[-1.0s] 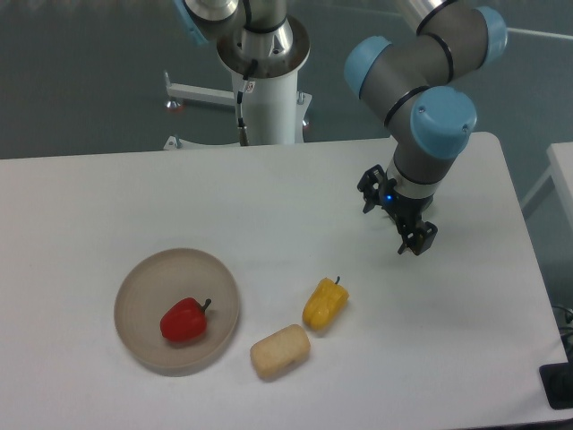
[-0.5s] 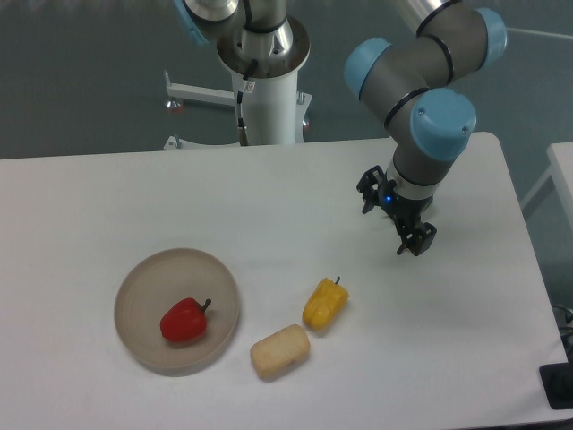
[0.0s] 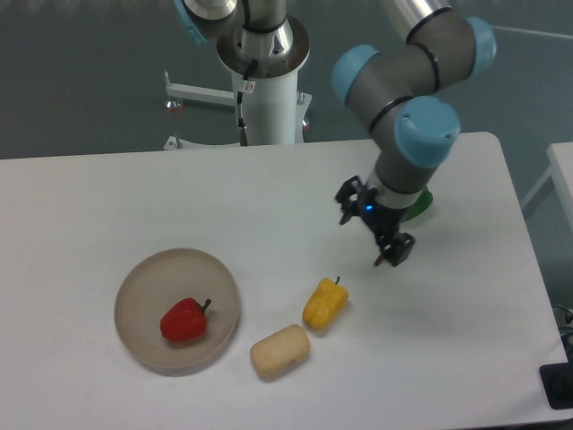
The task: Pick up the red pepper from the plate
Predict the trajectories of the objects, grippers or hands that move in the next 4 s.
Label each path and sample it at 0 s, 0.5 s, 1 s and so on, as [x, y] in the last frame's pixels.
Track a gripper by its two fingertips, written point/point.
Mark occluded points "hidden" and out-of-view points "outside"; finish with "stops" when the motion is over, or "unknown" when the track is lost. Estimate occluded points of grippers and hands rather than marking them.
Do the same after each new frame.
red pepper: [184, 321] [184, 321] [184, 321] [184, 321] [183, 322] [209, 303] [291, 263] [349, 234] [366, 227]
gripper: [387, 258]/[354, 220] [268, 296]/[237, 257] [213, 318]/[192, 278] [201, 333]/[181, 293] [186, 341]/[173, 311] [207, 321]/[197, 305] [301, 274]/[289, 262] [364, 241]/[352, 228] [372, 238]/[360, 224]

